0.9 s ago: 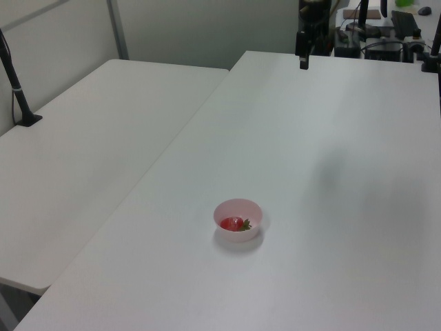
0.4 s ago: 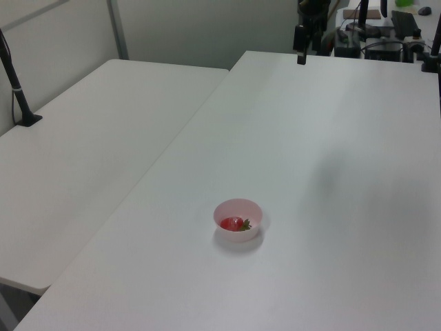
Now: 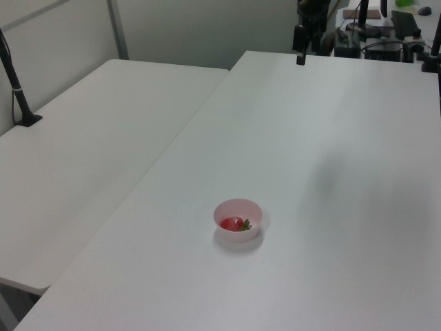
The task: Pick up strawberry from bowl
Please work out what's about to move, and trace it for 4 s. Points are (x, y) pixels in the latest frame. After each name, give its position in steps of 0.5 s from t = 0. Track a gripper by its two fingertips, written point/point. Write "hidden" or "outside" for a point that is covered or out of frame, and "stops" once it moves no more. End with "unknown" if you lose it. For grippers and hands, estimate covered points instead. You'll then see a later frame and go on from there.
red strawberry: (235, 225) (235, 225) (235, 225) (235, 225) (235, 225) (237, 220) (264, 176) (331, 157) (349, 171)
gripper: (315, 52)/(301, 65) (296, 74)/(288, 89) (256, 158)/(244, 176) (237, 207)/(224, 225) (237, 214)/(227, 231) (238, 217)/(232, 227) (263, 167)/(260, 176) (338, 156)/(339, 165) (348, 164)/(348, 177)

